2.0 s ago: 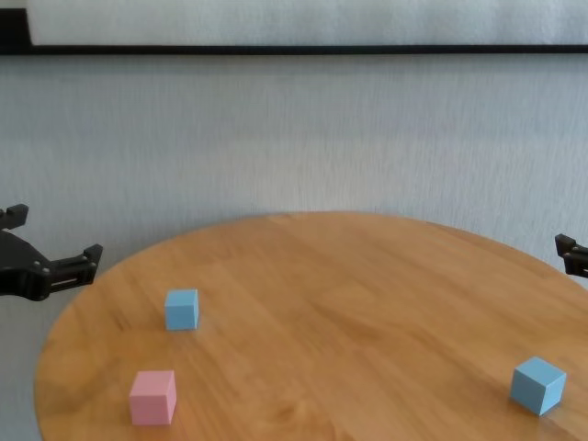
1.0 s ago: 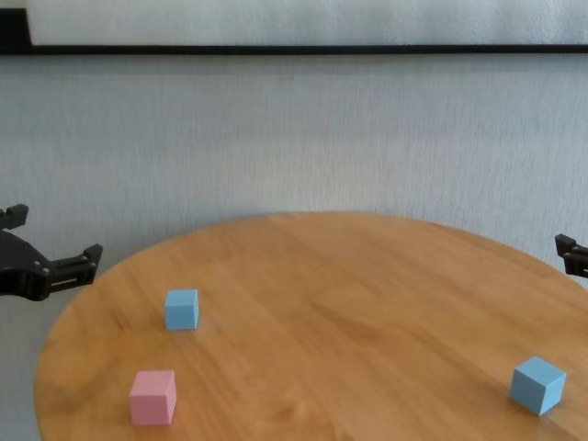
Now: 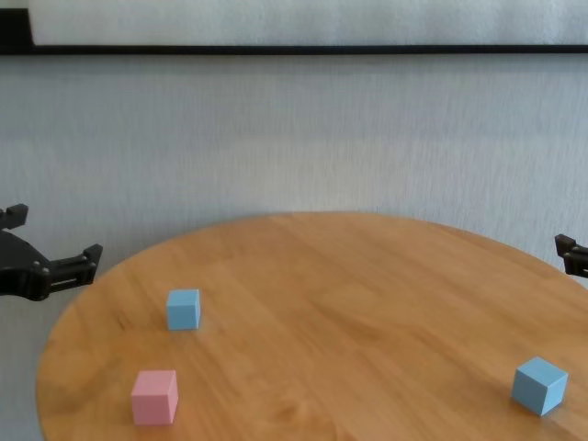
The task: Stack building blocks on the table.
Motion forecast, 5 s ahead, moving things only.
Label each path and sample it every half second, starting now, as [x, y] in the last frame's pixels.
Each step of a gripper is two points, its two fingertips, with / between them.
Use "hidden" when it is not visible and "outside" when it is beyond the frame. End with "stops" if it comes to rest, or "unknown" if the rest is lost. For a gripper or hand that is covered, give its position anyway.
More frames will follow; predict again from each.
robot's left gripper: [22, 206]/[91, 243] [33, 241]/[102, 269] [85, 284]/[153, 299] [119, 326]/[188, 341] [117, 348]/[189, 364] [113, 361]/[186, 374] [115, 364]/[187, 376] stops

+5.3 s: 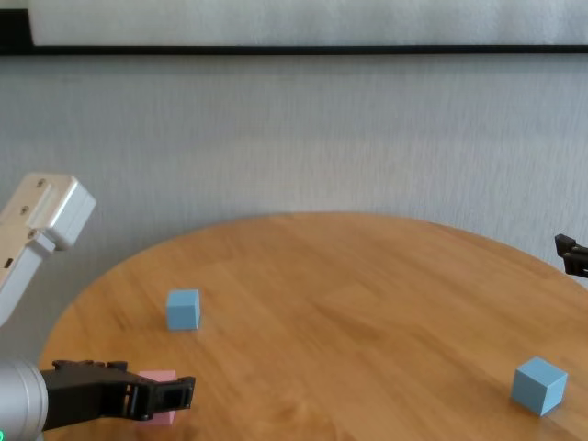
pink cube: [153, 398] [151, 394] [152, 392] [163, 388] [190, 378] [218, 368] [264, 356] [283, 364] [292, 372] [303, 373] [315, 373]
robot's left gripper: [121, 364]/[182, 377] [132, 367]/[171, 375] [137, 367]/[165, 374] [140, 368]/[167, 374] [160, 360]/[187, 368] [206, 341]/[231, 352] [256, 329]/[279, 343] [280, 336]/[303, 351] [292, 343]/[314, 358] [311, 343]/[333, 359] [319, 344]/[341, 360]

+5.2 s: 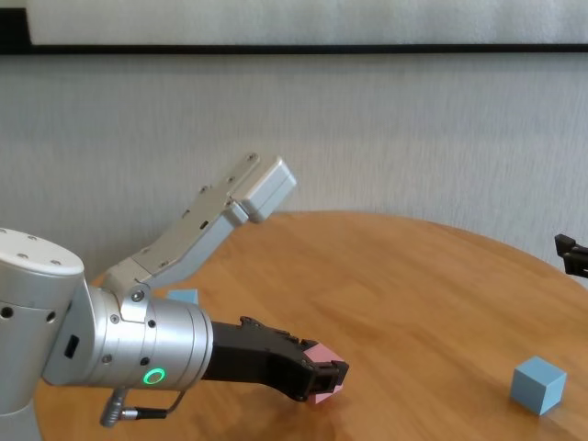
robot's left gripper: [318, 344]/[340, 360] [314, 342]/[344, 363] [307, 304]/[354, 334] [263, 237]/[325, 260] [197, 232]/[263, 247] [131, 233]/[201, 245] [128, 232]/[199, 245] [175, 235]/[242, 249] [225, 236]/[288, 253] [238, 234]/[299, 251] [238, 234]/[300, 252]
robot's right gripper: [553, 241]/outside [553, 241]/outside [553, 241]/outside [553, 241]/outside [553, 241]/outside [553, 241]/outside [553, 241]/outside [553, 241]/outside [553, 241]/outside [554, 245]/outside [559, 278]/outside

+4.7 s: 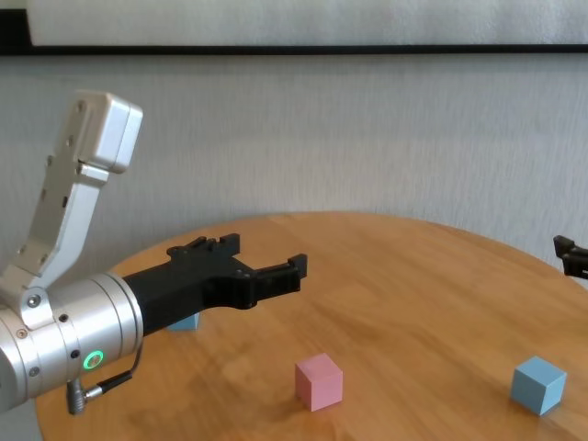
robot's right gripper: [557, 256]/outside [559, 300]/outside [558, 344]/outside [544, 364]/outside [525, 374]/[577, 335] [516, 389]/[569, 355] [510, 395]/[563, 363] [502, 394]/[554, 363] [500, 394]/[553, 363] [504, 390]/[548, 365] [514, 385]/[540, 369]

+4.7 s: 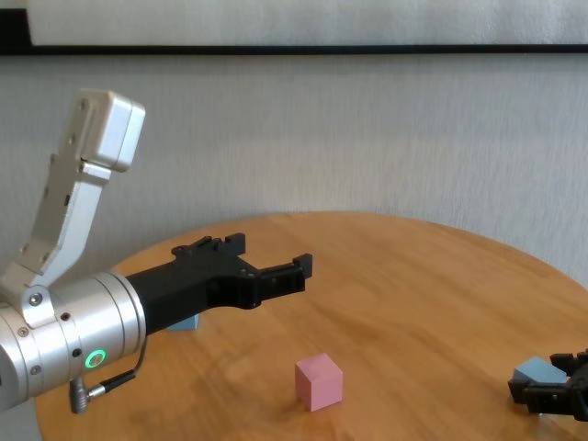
light blue cube: [538, 386] [538, 386] [538, 386] [472, 353] [409, 336] [367, 340] [347, 343] [327, 346] [327, 354] stops
robot's right gripper: [508, 388]/[544, 367] [516, 383]/[538, 371] [510, 374]/[529, 363] [459, 347]/[478, 336] [383, 335]/[404, 323] [338, 338]/[360, 325] [313, 342]/[335, 328] [304, 348]/[326, 334] [304, 354]/[326, 340] stops

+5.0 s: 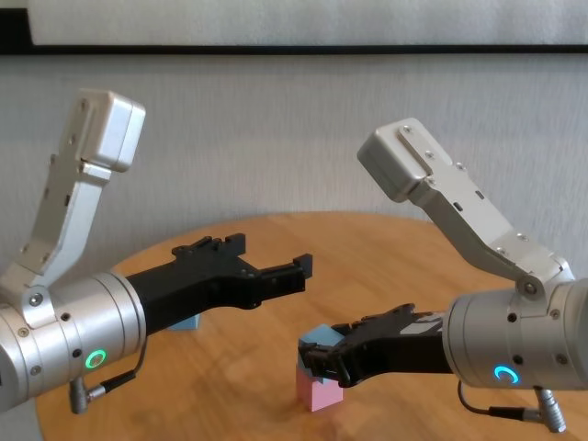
robot's left gripper: [241, 234]/[303, 252] [241, 234]/[303, 252] [241, 234]/[303, 252] [241, 234]/[303, 252] [241, 234]/[303, 252] [241, 234]/[303, 252] [241, 234]/[303, 252] [241, 234]/[303, 252] [241, 234]/[303, 252] [234, 239]/[296, 257] [199, 248]/[263, 263]
robot's right gripper: [299, 353]/[321, 340] [296, 353]/[319, 340] [291, 357]/[323, 337] [280, 359]/[333, 327] [281, 340]/[342, 303] [296, 320]/[357, 285] [329, 282]/[389, 252] [377, 210]/[441, 181] [406, 174]/[475, 140] stops

